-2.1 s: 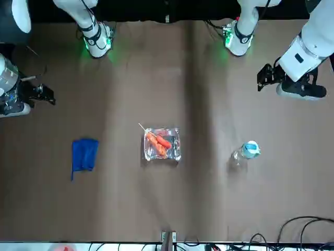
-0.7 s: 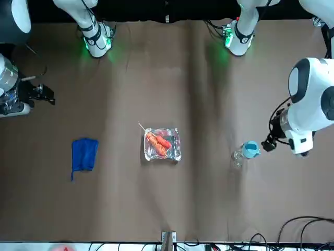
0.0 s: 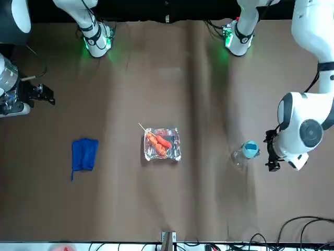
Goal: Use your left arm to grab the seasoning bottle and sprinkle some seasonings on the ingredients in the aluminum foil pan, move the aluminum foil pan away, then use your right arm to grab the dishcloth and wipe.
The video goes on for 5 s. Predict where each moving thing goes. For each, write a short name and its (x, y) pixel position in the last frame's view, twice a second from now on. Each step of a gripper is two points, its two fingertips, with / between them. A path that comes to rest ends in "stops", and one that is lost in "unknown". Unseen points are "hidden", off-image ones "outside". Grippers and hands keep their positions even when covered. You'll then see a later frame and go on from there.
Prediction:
clear seasoning bottle with blue cap: (245, 153) (245, 153) (245, 153) (245, 153) (245, 153) (245, 153) (245, 154) (244, 154) (240, 151) (231, 145) (220, 136)
right gripper: (269, 167)/(266, 136) (255, 164)/(252, 142) (249, 162)/(246, 143) (246, 162)/(244, 144) (245, 161)/(243, 145) (245, 161)/(243, 146) (245, 161)/(243, 146) (244, 161)/(242, 146) (240, 158)/(239, 144) (230, 152)/(232, 138) (217, 141)/(223, 130)

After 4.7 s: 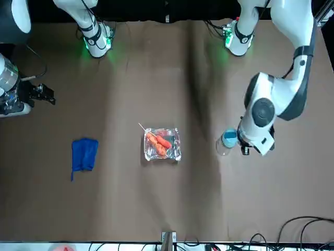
clear seasoning bottle with blue cap: (227, 142) (216, 134) (211, 133) (206, 133) (203, 134) (202, 138) (204, 141) (204, 142) (201, 140) (200, 135) (202, 128)
right gripper: (225, 148)/(229, 134) (212, 138)/(220, 128) (207, 136)/(215, 128) (203, 135)/(210, 128) (200, 137)/(207, 129) (199, 141)/(207, 133) (201, 144)/(208, 137) (201, 145)/(208, 138) (197, 144)/(205, 136) (197, 139)/(204, 131) (198, 132)/(207, 124)

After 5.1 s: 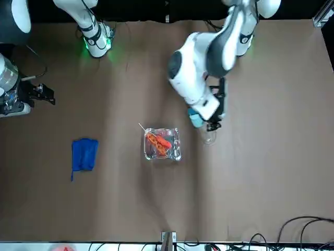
clear seasoning bottle with blue cap: (202, 127) (226, 124) (243, 139) (247, 155) (245, 160) (245, 162) stops
left gripper: (54, 104)/(53, 98) (54, 104)/(53, 98) (57, 104)/(56, 99) (57, 104)/(56, 99) (60, 106)/(59, 101) (61, 107)/(60, 101) (61, 107)/(60, 101) (61, 107)/(60, 101) (59, 110)/(58, 105) (59, 113)/(58, 108) (60, 114)/(58, 109)
right gripper: (199, 130)/(207, 122) (222, 129)/(229, 116) (243, 146)/(242, 130) (247, 162)/(245, 147) (246, 167)/(244, 153) (246, 169)/(244, 155) (248, 171)/(245, 155) (251, 175)/(247, 152) (263, 173)/(259, 160) (242, 152)/(239, 147) (206, 139)/(205, 133)

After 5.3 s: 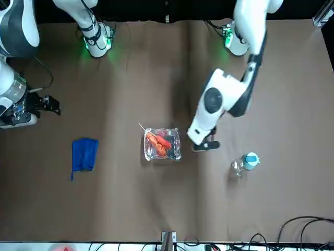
aluminum foil pan with food: (162, 144) (162, 144) (162, 144) (162, 142) (160, 130) (159, 105) (160, 91) (160, 87) stops
blue dishcloth: (85, 155) (85, 155) (85, 155) (85, 155) (85, 155) (85, 155) (85, 155) (85, 155) (94, 151) (113, 144) (131, 139)
left gripper: (60, 114)/(59, 109) (60, 114)/(59, 109) (64, 115)/(63, 109) (73, 120)/(72, 115) (82, 136)/(81, 130) (89, 152)/(89, 147) (89, 152)/(89, 148) (89, 153)/(89, 149) (98, 151)/(98, 148) (119, 145)/(119, 141) (137, 139)/(138, 136)
right gripper: (192, 140)/(191, 133) (176, 144)/(175, 140) (174, 145)/(174, 141) (173, 143)/(173, 140) (171, 131)/(171, 129) (170, 108)/(170, 106) (170, 96)/(171, 94) (170, 98)/(171, 94) (175, 109)/(175, 102) (186, 122)/(186, 115) (202, 127)/(201, 120)

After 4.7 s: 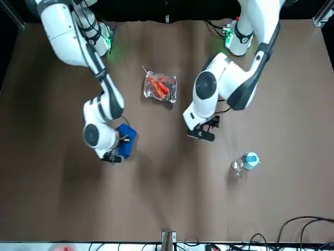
blue dishcloth: (123, 141) (138, 137) (154, 134) (161, 135) (154, 143) (154, 143) (155, 144) (150, 144) (136, 143) (110, 148) (85, 150)
left gripper: (128, 142)/(129, 139) (144, 137)/(145, 134) (160, 133)/(161, 130) (167, 134)/(168, 130) (158, 144)/(160, 141) (159, 144)/(160, 141) (159, 144)/(161, 141) (155, 145)/(157, 142) (141, 147)/(142, 144) (116, 150)/(116, 147) (88, 152)/(88, 149)
right gripper: (192, 128)/(190, 121) (211, 127)/(209, 120) (231, 126)/(228, 118) (249, 116)/(246, 108) (263, 94)/(261, 86) (262, 95)/(261, 87) (261, 96)/(260, 89) (261, 98)/(260, 90) (260, 100)/(259, 92) (261, 101)/(260, 93) (261, 103)/(260, 95)

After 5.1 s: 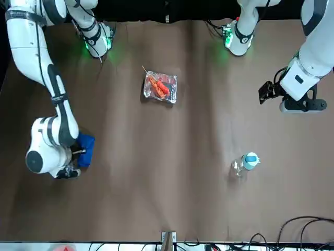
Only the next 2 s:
left gripper: (85, 153)/(85, 150) (83, 150)/(83, 147) (81, 148)/(81, 144) (75, 139)/(74, 134) (60, 116)/(59, 111)
right gripper: (261, 104)/(260, 96) (258, 102)/(257, 95) (256, 101)/(254, 93) stops

